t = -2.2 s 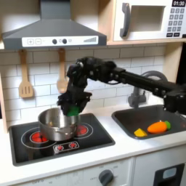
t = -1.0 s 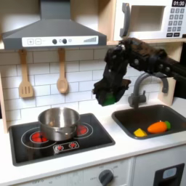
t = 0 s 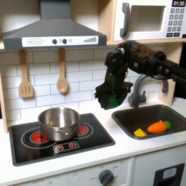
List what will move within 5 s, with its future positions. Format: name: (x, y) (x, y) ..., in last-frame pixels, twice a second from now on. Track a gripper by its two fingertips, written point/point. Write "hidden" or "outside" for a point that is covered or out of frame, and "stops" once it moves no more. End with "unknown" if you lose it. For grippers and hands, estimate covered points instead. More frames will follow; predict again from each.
green cube: (111, 103) (102, 111) (99, 115) (100, 107) (112, 97) (127, 93) (139, 100) (132, 109) (124, 116) (118, 125) (116, 129)
gripper: (104, 104)/(115, 102) (93, 112)/(104, 109) (90, 118)/(101, 115) (92, 108)/(103, 106) (103, 95)/(115, 93) (119, 91)/(131, 89) (130, 100)/(141, 99) (125, 108)/(136, 107) (117, 115)/(128, 115) (111, 126)/(122, 125) (108, 131)/(119, 130)

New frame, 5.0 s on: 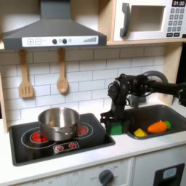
steel pot: (59, 124) (59, 124) (59, 124) (59, 124) (59, 124) (59, 124) (60, 124) (60, 125) (62, 126) (64, 126) (67, 126)
gripper: (108, 131)/(119, 130) (104, 127)/(119, 126) (100, 113)/(115, 112) (90, 104)/(105, 104) (78, 109)/(93, 109) (72, 115)/(85, 114) (77, 118)/(79, 118) (78, 118)/(79, 118) (81, 119)/(81, 119) (82, 120)/(83, 120) (86, 120)/(86, 120)

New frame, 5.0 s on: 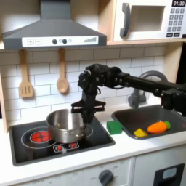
gripper: (86, 120)/(86, 120) (88, 120)/(88, 120) (85, 120)/(92, 120) (81, 110)/(96, 108) (87, 102)/(102, 101) (98, 96)/(113, 94) (106, 104)/(121, 102) (108, 114)/(123, 111) (108, 119)/(122, 117) (105, 123)/(120, 121) (107, 125)/(122, 123)

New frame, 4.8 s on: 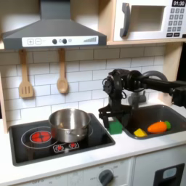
green cube: (115, 127) (115, 127) (116, 127) (118, 121) (121, 110) (124, 99) (128, 92) (132, 85) (136, 78) (138, 75) (143, 77)
gripper: (107, 125)/(121, 123) (108, 128)/(121, 126) (109, 128)/(120, 127) (112, 123)/(122, 122) (113, 114)/(124, 113) (115, 101)/(126, 100) (119, 91)/(130, 90) (125, 82)/(137, 81) (129, 77)/(140, 75) (130, 73)/(141, 69) (135, 76)/(145, 70)

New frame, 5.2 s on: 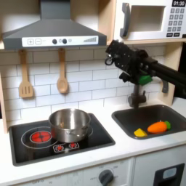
green cube: (145, 79) (148, 88) (142, 98) (136, 105) (126, 110) (115, 110) (105, 105) (108, 96) (113, 96) (118, 101) (126, 103)
gripper: (137, 78)/(147, 72) (142, 88)/(151, 81) (136, 98)/(147, 94) (129, 104)/(140, 102) (119, 109)/(130, 111) (110, 108)/(120, 112) (100, 103)/(109, 106) (99, 96)/(109, 95) (104, 95)/(114, 93) (110, 102)/(120, 99) (117, 104)/(127, 101)

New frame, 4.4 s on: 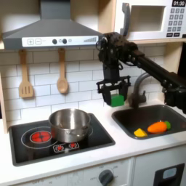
green cube: (117, 100) (124, 102) (130, 106) (133, 112) (124, 117) (113, 119) (103, 114) (94, 111) (86, 111) (82, 115) (81, 120)
gripper: (109, 101)/(119, 98) (115, 104)/(125, 101) (125, 106)/(136, 102) (129, 112)/(139, 109) (118, 117)/(128, 115) (106, 120)/(116, 119) (93, 115)/(104, 114) (86, 108)/(96, 109) (78, 110)/(88, 110) (72, 114)/(81, 114) (73, 118)/(83, 118)

